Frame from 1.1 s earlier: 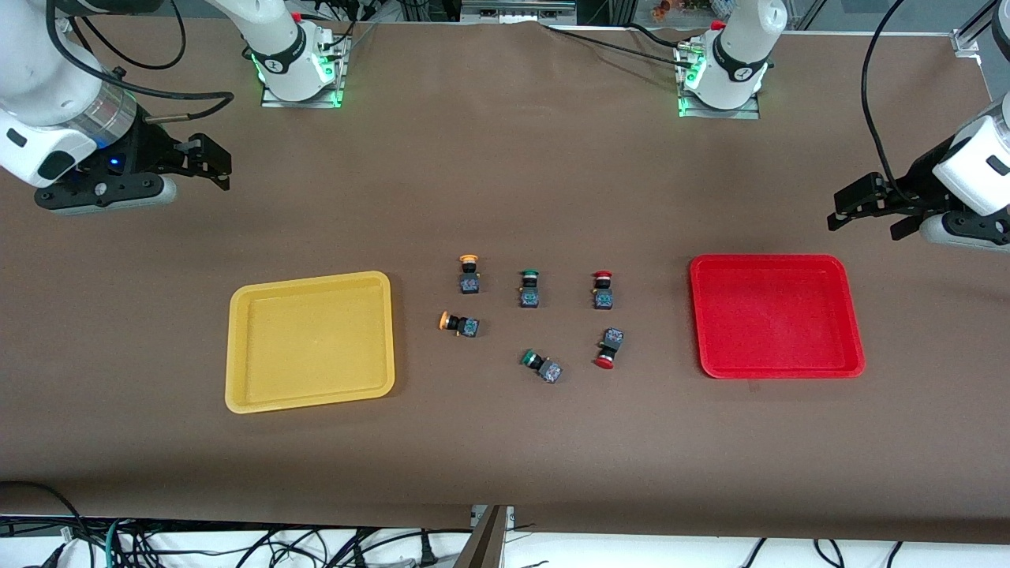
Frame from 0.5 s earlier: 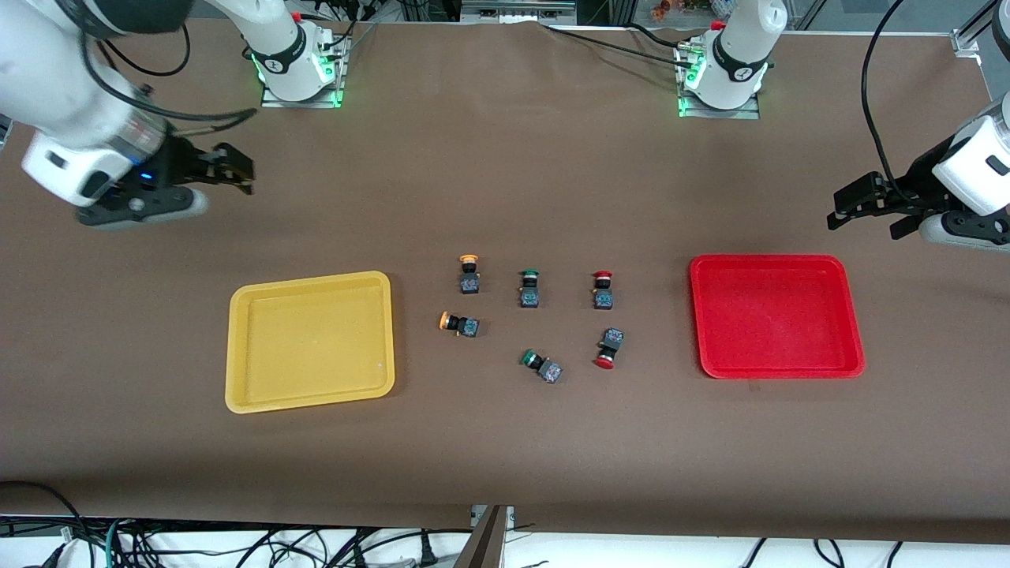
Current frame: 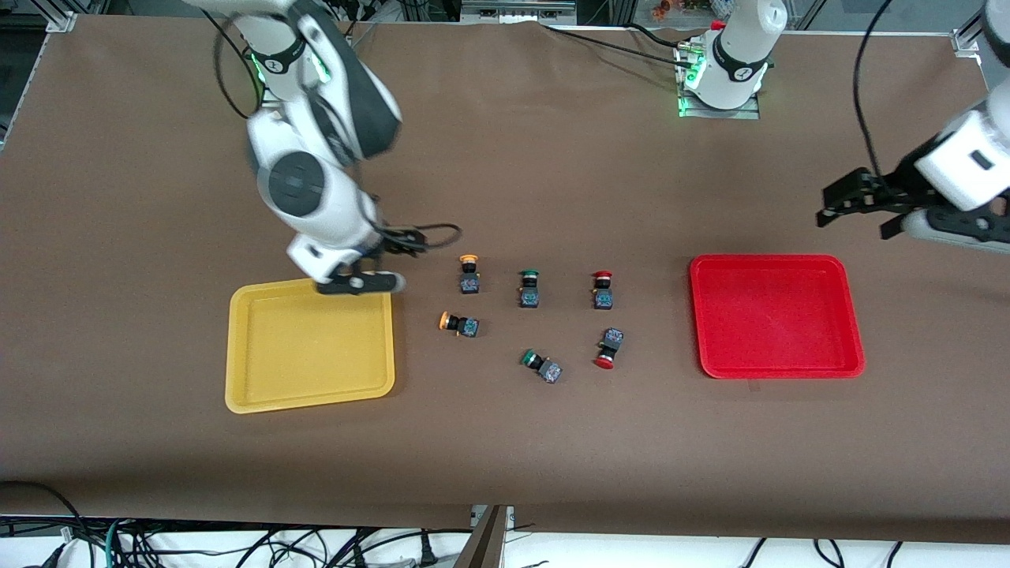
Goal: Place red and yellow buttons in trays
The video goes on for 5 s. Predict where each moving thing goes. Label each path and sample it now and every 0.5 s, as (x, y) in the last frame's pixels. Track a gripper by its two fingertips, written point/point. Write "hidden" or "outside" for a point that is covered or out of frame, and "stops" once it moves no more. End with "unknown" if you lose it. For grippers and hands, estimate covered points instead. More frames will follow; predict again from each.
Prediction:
yellow push button: (469, 273) hidden hidden hidden hidden hidden (325, 347) (325, 347) (325, 347) hidden (325, 347)
yellow push button: (459, 323) (459, 323) (459, 323) (459, 323) (459, 323) (459, 323) (459, 323) hidden hidden hidden (344, 339)
red push button: (608, 347) (608, 347) (608, 347) (608, 347) (608, 344) hidden hidden (748, 330) stops
robot's left gripper: (816, 222)/(875, 232) (728, 264)/(778, 278) (624, 329)/(666, 346) (581, 331)/(619, 347) (598, 339)/(616, 347) (703, 307)/(723, 316) (734, 314)/(761, 327) (639, 299)/(681, 309) (579, 300)/(619, 301) (586, 298)/(605, 297) (648, 293)/(667, 297)
robot's right gripper: (367, 256)/(415, 254) (442, 277)/(482, 278) (459, 277)/(487, 278) (435, 277)/(453, 276) (317, 344)/(335, 338) (349, 337)/(387, 316) (430, 327)/(463, 299) (460, 337)/(487, 308) (429, 332)/(447, 316) (341, 345)/(363, 328) (320, 327)/(359, 314)

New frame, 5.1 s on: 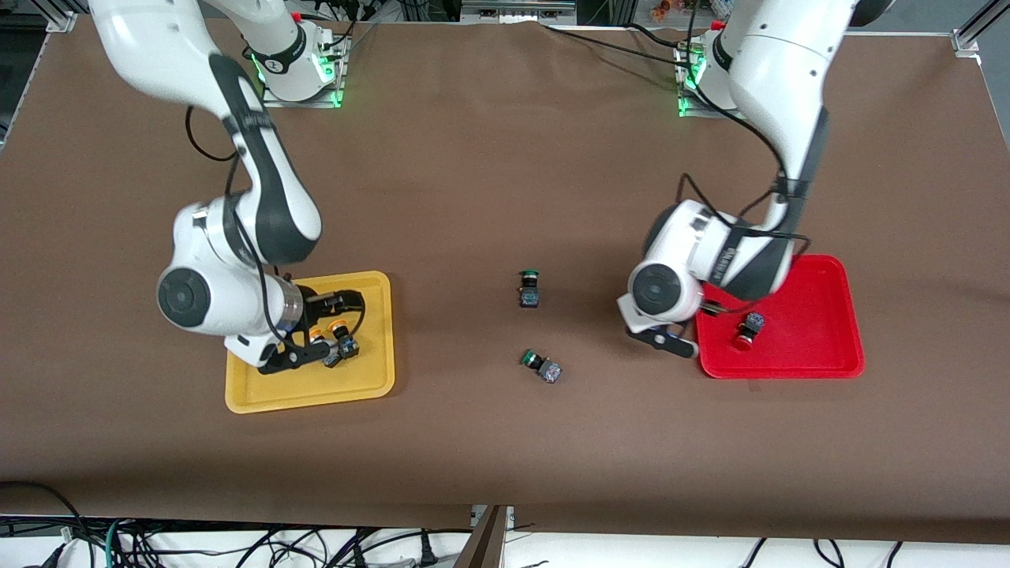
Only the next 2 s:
robot's left gripper: (678, 295)/(697, 302) (788, 321)/(808, 335) (789, 309)/(831, 337) (850, 248)/(913, 267) (854, 252)/(916, 244)
robot's right gripper: (315, 319)/(357, 307) (262, 246)/(317, 235) (237, 201)/(294, 190) (218, 200)/(275, 191) (199, 201)/(258, 192)

